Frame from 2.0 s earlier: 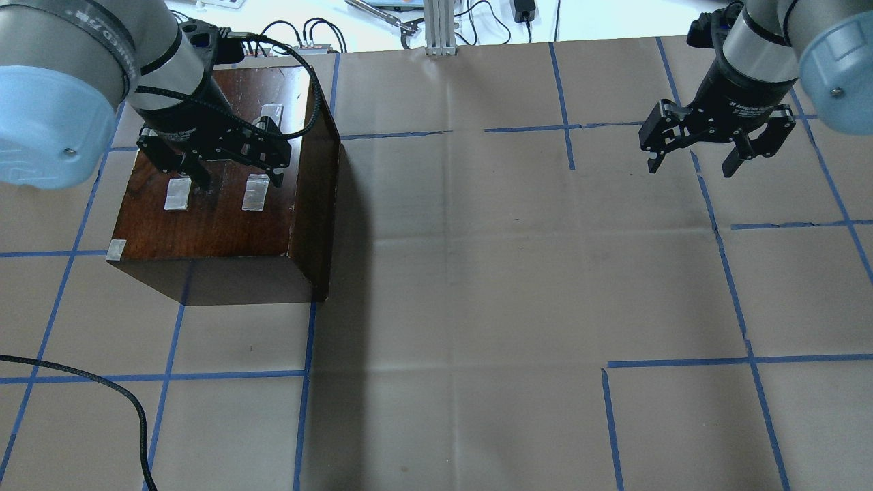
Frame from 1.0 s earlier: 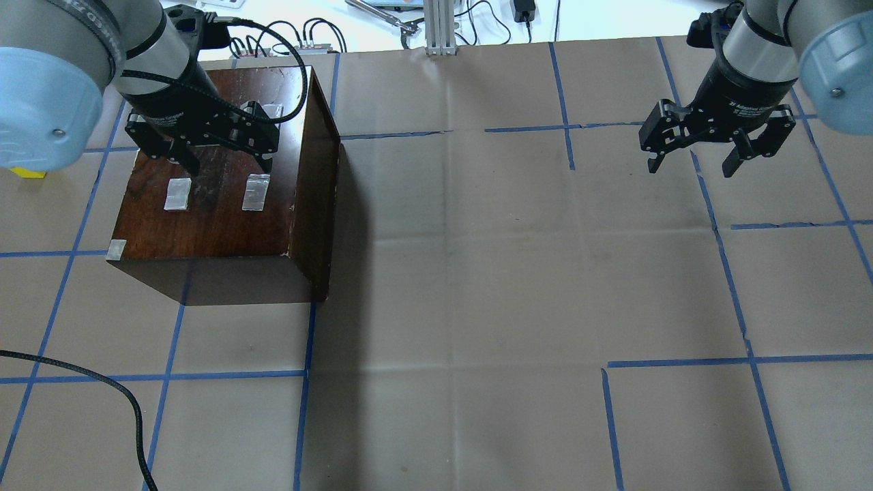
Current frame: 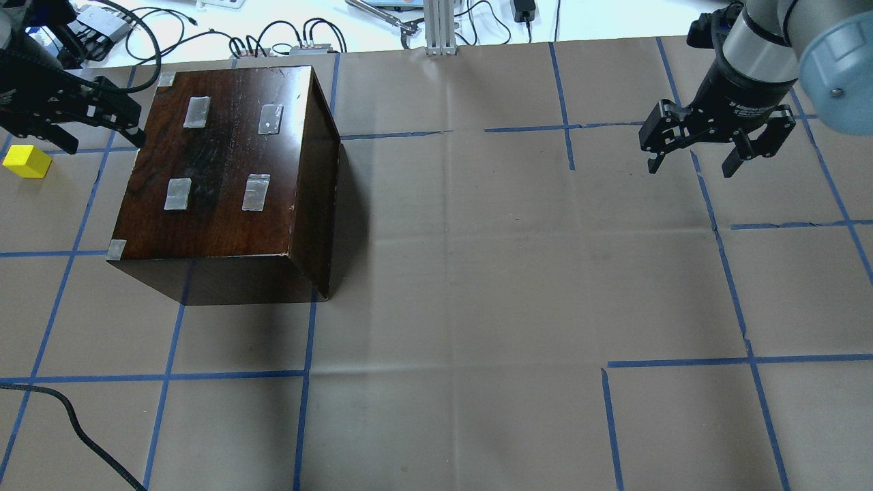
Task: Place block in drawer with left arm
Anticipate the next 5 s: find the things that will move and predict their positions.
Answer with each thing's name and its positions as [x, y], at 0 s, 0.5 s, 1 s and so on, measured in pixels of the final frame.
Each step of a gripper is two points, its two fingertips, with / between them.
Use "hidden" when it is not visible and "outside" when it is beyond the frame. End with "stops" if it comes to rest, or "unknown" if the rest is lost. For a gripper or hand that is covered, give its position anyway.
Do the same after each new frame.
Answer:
robot's left gripper: [79, 149]/[142, 142] [38, 151]/[94, 143] [40, 149]/[86, 137] [68, 160]/[108, 147] [87, 171]/[123, 158] [98, 177]/[132, 165] [103, 180]/[136, 169] [109, 183]/[141, 172] [114, 186]/[146, 174] stops

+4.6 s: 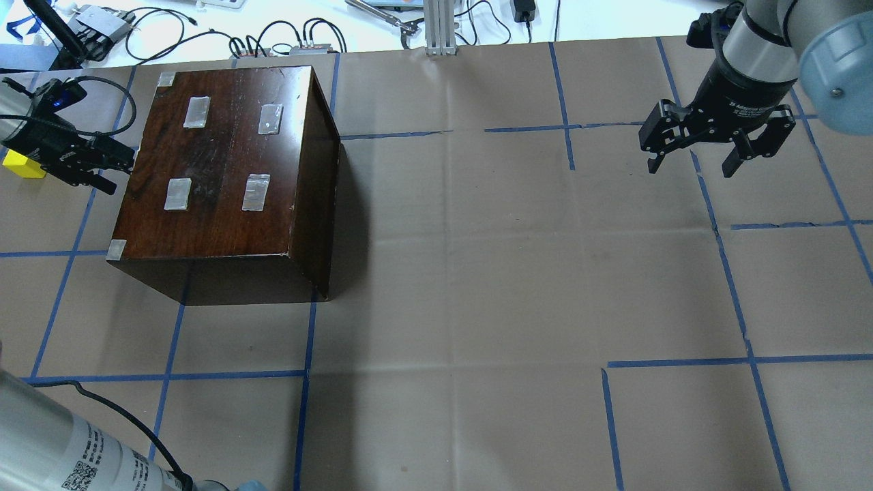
wooden drawer: hidden hidden [181, 183] [168, 184] [156, 185] [140, 187] [128, 188] [117, 190] stops
robot's left gripper: [119, 189]/[150, 177] [117, 188]/[149, 176] [110, 189]/[141, 178] [82, 192]/[114, 182] [69, 193]/[101, 184] [48, 197]/[80, 188] [37, 197]/[70, 190] [14, 201]/[49, 194] outside/[17, 172] outside outside

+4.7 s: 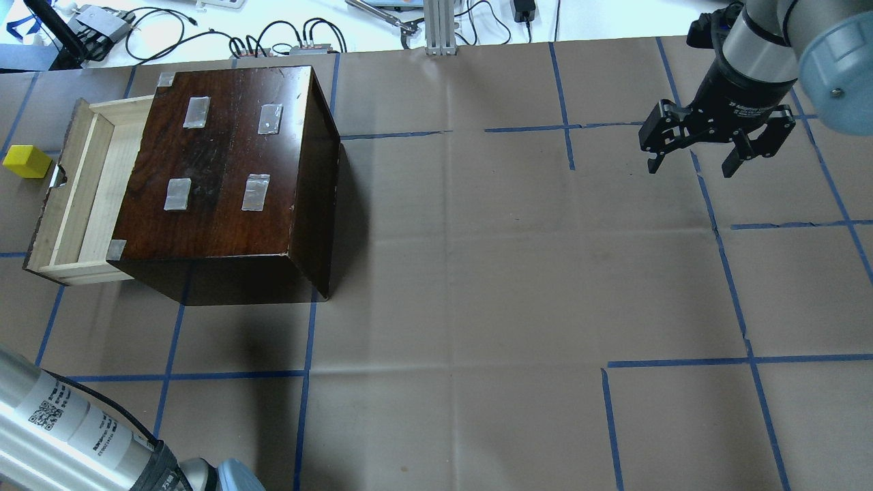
yellow block: [27, 161] [27, 161] [27, 161] [27, 161] [27, 161] [24, 160] [6, 148] hidden hidden hidden hidden
robot's left gripper: outside outside outside outside/[25, 147] [8, 160]/[41, 158] [17, 162]/[40, 160] outside/[17, 150] outside outside outside outside

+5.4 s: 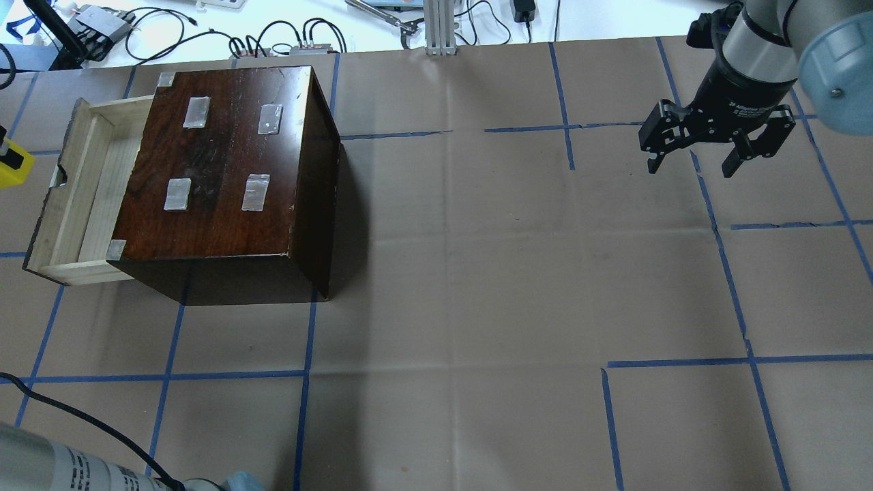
yellow block: [10, 164] [66, 167] [92, 170] [96, 174] [100, 179] [100, 179] [132, 184] stops
robot's left gripper: outside/[19, 165] [60, 171]/[91, 165] [86, 174]/[117, 169] [89, 180]/[119, 175] [93, 182]/[123, 177] [92, 183]/[124, 177] [73, 177]/[125, 168] [47, 163]/[104, 154] [37, 157]/[99, 146] [79, 149]/[144, 134] [138, 154]/[205, 137]

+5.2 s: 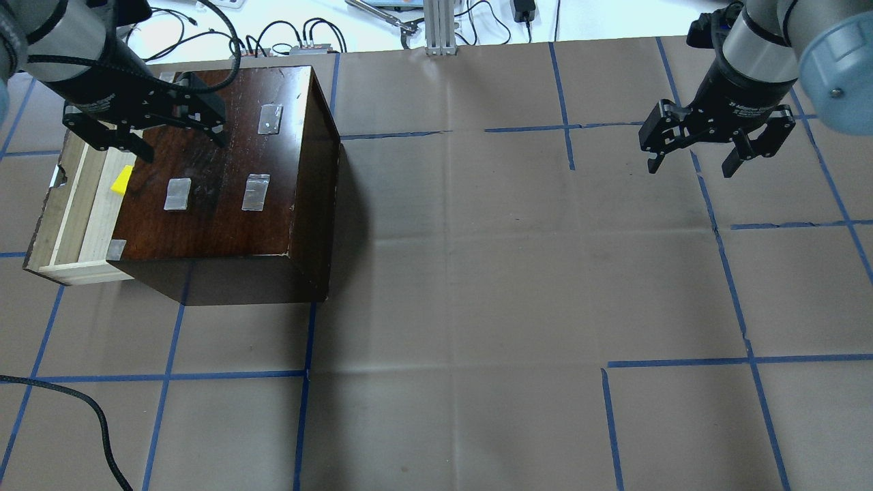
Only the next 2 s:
robot's left gripper: [156, 157]/[223, 141] [191, 172]/[259, 161] [204, 183]/[272, 176] [215, 185]/[283, 183] [216, 184]/[283, 186]

